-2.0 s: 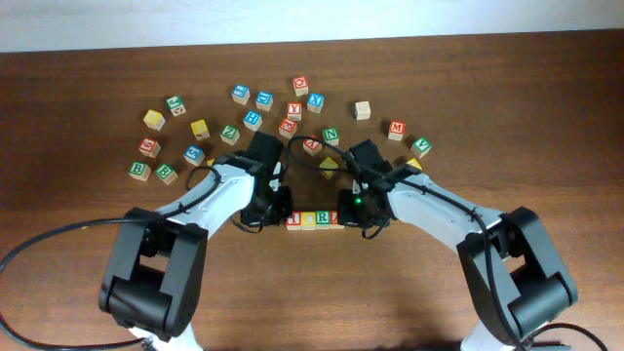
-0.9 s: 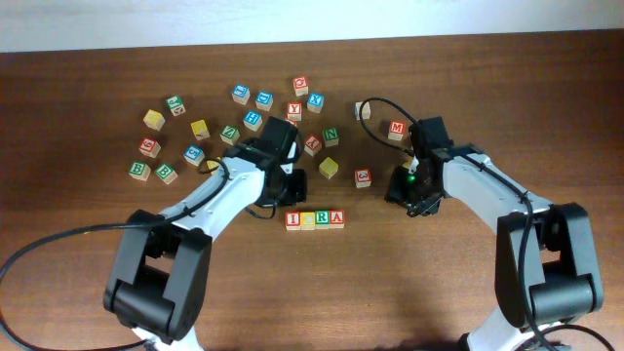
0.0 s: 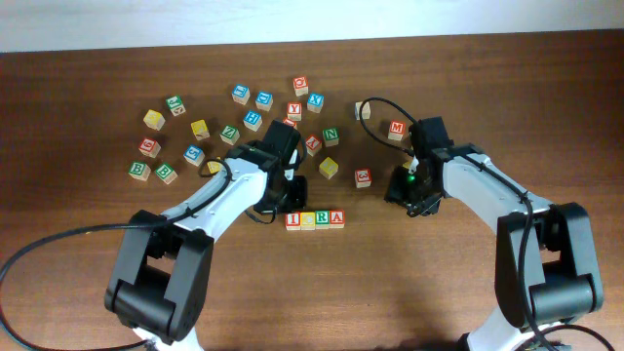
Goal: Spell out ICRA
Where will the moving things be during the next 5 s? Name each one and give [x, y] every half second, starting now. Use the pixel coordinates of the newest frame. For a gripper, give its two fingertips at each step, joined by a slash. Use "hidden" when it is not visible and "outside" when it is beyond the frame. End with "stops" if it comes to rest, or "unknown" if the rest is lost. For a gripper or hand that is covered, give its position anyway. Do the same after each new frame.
robot's left gripper: [295, 207]/[295, 207] [294, 208]/[294, 208] [279, 187]/[279, 187] [271, 225]/[271, 225] [279, 220]/[279, 220] [283, 220]/[283, 220] [280, 218]/[280, 218] [255, 212]/[255, 212] [233, 209]/[235, 208] stops
robot's right gripper: [387, 199]/[405, 206] [387, 199]/[405, 206] [387, 200]/[405, 207] [387, 199]/[405, 207] [387, 199]/[405, 207] [387, 199]/[405, 207] [383, 201]/[401, 207] [365, 199]/[366, 199] [316, 190]/[316, 190] [313, 203]/[314, 203] [316, 207]/[316, 207]

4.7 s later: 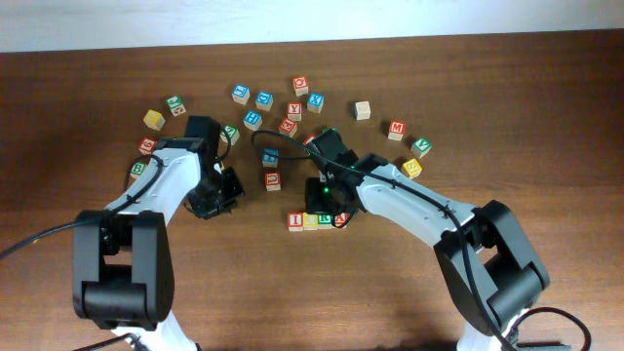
robot's left gripper: [231, 209]/[233, 208] [231, 209]/[233, 208] [231, 209]/[233, 208] [260, 217]/[261, 216] [273, 223]/[275, 223] [276, 222]/[278, 222] [282, 220]/[282, 220] [281, 219]/[281, 219] [263, 203]/[263, 203] [234, 216]/[268, 212] [226, 217]/[276, 211]
robot's right gripper: [315, 206]/[316, 206] [316, 207]/[316, 207] [317, 196]/[317, 196] [384, 215]/[384, 215] [352, 220]/[353, 220] [350, 222]/[350, 222] [347, 222]/[347, 222] [347, 222]/[347, 222] [388, 210]/[388, 211] [443, 261]/[453, 262] [424, 259]/[473, 267]

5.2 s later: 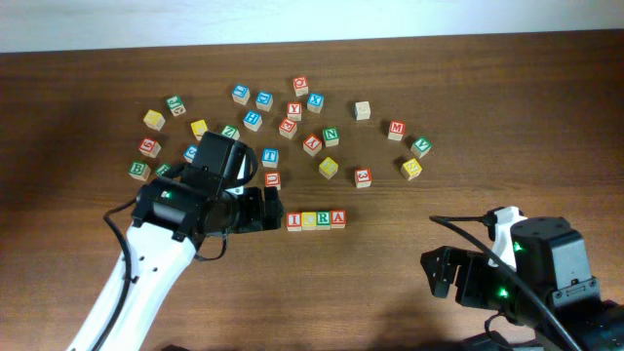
robot's right gripper: [423, 259]/[473, 267] [418, 227]/[466, 233] [344, 192]/[365, 197] [334, 194]/[335, 194] [333, 203]/[334, 203] [332, 202]/[332, 202] [333, 205]/[334, 205] [330, 207]/[331, 207] [329, 207]/[329, 208] [329, 207]/[329, 207] [412, 200]/[454, 208]

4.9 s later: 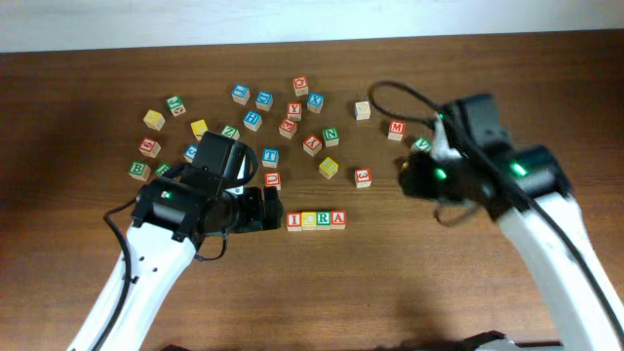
robot's right gripper: [400, 180]/[420, 184] [413, 208]/[467, 219] [412, 191]/[461, 198] [422, 213]/[466, 205] [430, 215]/[480, 204] [452, 201]/[506, 197] [439, 207]/[489, 204] [437, 212]/[488, 208] stops

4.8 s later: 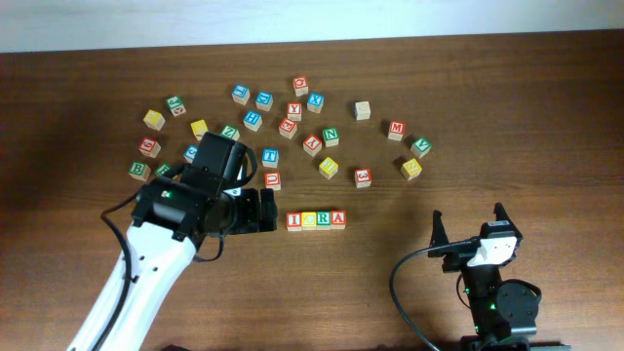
robot's left gripper: [219, 218]/[270, 213] [242, 201]/[287, 211] [250, 202]/[292, 221] [232, 211]/[277, 235] [196, 215]/[245, 229] [174, 221]/[224, 222] [172, 220]/[224, 224] [164, 222]/[216, 222] stops

